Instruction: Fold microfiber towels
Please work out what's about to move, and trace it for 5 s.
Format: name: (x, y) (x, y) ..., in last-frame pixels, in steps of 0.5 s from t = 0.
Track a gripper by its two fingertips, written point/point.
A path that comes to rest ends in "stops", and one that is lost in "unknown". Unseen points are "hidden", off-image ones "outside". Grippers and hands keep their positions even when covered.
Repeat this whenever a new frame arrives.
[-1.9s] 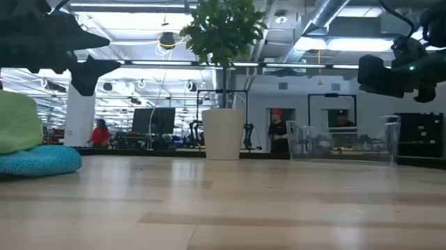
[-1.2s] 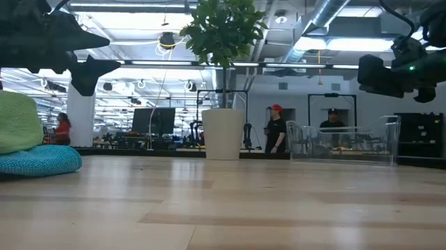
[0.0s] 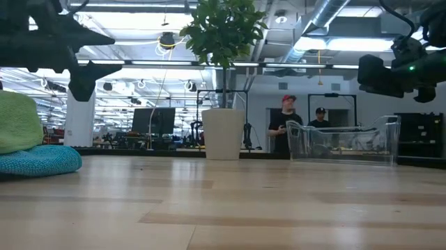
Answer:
green microfiber towel: (15, 123) (15, 123) (15, 123) (15, 123) (15, 123) (15, 123) (15, 124) (15, 124) (36, 89) (63, 80) (81, 85)
robot's left gripper: (122, 68)/(117, 45) (122, 78)/(124, 56) (116, 2)/outside outside outside outside outside outside outside (119, 3)/(119, 3) (128, 14)/(128, 14)
robot's right gripper: (358, 88)/(366, 89) (358, 87)/(366, 89) (346, 69)/(351, 75) (343, 64)/(347, 70) (343, 66)/(347, 72) (343, 68)/(347, 74) (343, 68)/(347, 75) (338, 46)/(340, 54) (311, 47)/(314, 54) (260, 38)/(262, 49) (194, 28)/(196, 44)

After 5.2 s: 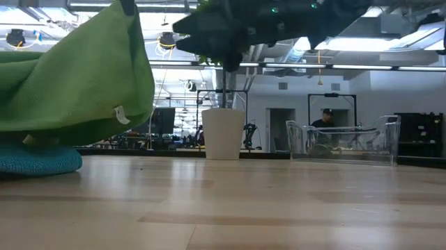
green microfiber towel: (85, 86) (87, 86) (89, 87) (98, 89) (136, 108) (190, 139) (205, 147) (209, 148) (213, 149) stops
robot's left gripper: (130, 16)/(130, 16) (132, 16)/(132, 16) (135, 16)/(135, 16) (143, 14)/(143, 14) (144, 16)/(144, 16) (160, 55)/(156, 49) (220, 67)/(221, 63) (249, 124)/(250, 123) (252, 135)/(255, 136) (249, 162)/(252, 169) (253, 170)/(253, 178)
robot's right gripper: (170, 30)/(174, 47) (151, 57)/(160, 72) (153, 93)/(162, 102) (163, 103)/(164, 104) (216, 64)/(216, 64) (265, 89)/(265, 89) (276, 103)/(276, 103) (297, 112)/(297, 112) (301, 113)/(302, 113) stops

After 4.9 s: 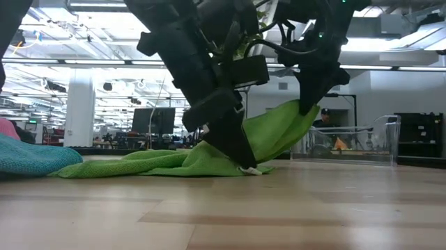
green microfiber towel: (215, 149) (216, 149) (220, 143) (234, 123) (244, 109) (249, 103) (254, 97) (256, 97) (258, 100) stops
robot's left gripper: (252, 164)/(252, 171) (251, 173)/(251, 179) (224, 141)/(224, 141) (191, 66)/(191, 66) (185, 51)/(185, 51) (183, 34)/(183, 34) (185, 46)/(185, 46) (182, 55)/(182, 55) (159, 47)/(159, 47) (165, 68)/(165, 68) (177, 42)/(177, 42)
robot's right gripper: (303, 113)/(304, 114) (303, 113)/(303, 114) (315, 112)/(316, 112) (333, 78)/(333, 78) (328, 59)/(329, 59) (327, 40)/(327, 40) (332, 43)/(332, 43) (330, 38)/(331, 38) (385, 45)/(385, 46) (341, 48)/(342, 48) (332, 44)/(332, 44)

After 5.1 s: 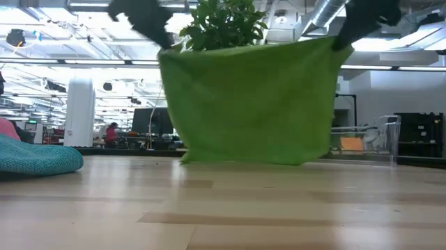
green microfiber towel: (255, 101) (251, 108) (268, 127) (282, 140) (282, 138) (284, 136) (283, 135) (281, 131) (276, 118) (272, 106) (268, 97)
robot's left gripper: (171, 52)/(171, 52) (149, 51)/(149, 51) (116, 71)/(92, 59) (138, 53)/(105, 34) (211, 66)/(180, 63) (227, 94)/(205, 108) (232, 117)/(218, 139) (230, 134)/(225, 143) (225, 68)/(225, 68) (184, 16)/(184, 16) (181, 39)/(181, 39)
robot's right gripper: (334, 49)/(334, 49) (378, 63)/(378, 63) (399, 75)/(399, 75) (396, 74)/(396, 75) (393, 71)/(394, 72) (398, 68)/(399, 69) (397, 66)/(398, 67) (397, 65)/(397, 66) (394, 58)/(394, 58) (368, 39)/(368, 39) (347, 36)/(348, 36)

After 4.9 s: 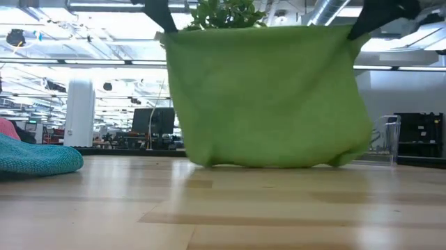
green microfiber towel: (268, 95) (261, 98) (251, 99) (254, 107) (259, 119) (263, 138) (267, 152) (265, 164) stops
robot's left gripper: (177, 37)/(177, 37) (178, 59)/(178, 59) (172, 53)/(172, 53) (147, 69)/(147, 69) (111, 59)/(111, 59) (136, 101)/(136, 101) (140, 108)/(138, 109) (143, 110)/(141, 110) (153, 83)/(143, 76) (147, 112)/(145, 106) (111, 122)/(115, 112)
robot's right gripper: (349, 38)/(350, 38) (330, 39)/(330, 39) (321, 41)/(321, 42) (364, 52)/(364, 53) (428, 92)/(427, 93) (379, 107)/(379, 107) (369, 114)/(371, 114) (362, 119)/(369, 116) (382, 100)/(376, 102) (425, 130)/(422, 135) (428, 147)/(433, 156)

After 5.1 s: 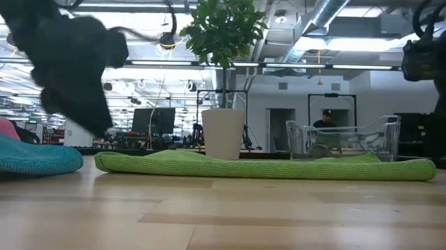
green microfiber towel: (263, 167) (263, 167) (263, 167) (256, 164) (250, 161) (251, 160) (256, 162) (256, 162) (253, 156) (247, 145) (238, 142)
robot's left gripper: (105, 136)/(110, 128) (110, 143)/(118, 135) (112, 153)/(117, 150) (108, 163)/(110, 162) (128, 121)/(128, 121) (112, 128)/(112, 128) (114, 128)/(114, 128) (113, 129)/(113, 129) (115, 128)/(115, 128) (140, 87)/(140, 87) (137, 79)/(137, 79)
robot's right gripper: (430, 147)/(434, 157) (428, 159)/(435, 171) (413, 158)/(419, 168) (421, 164)/(422, 167) (388, 136)/(388, 136) (375, 141)/(377, 145) (422, 137)/(421, 148) (428, 173)/(424, 176) (415, 178)/(415, 179) (369, 112)/(369, 112) (343, 123)/(343, 125)

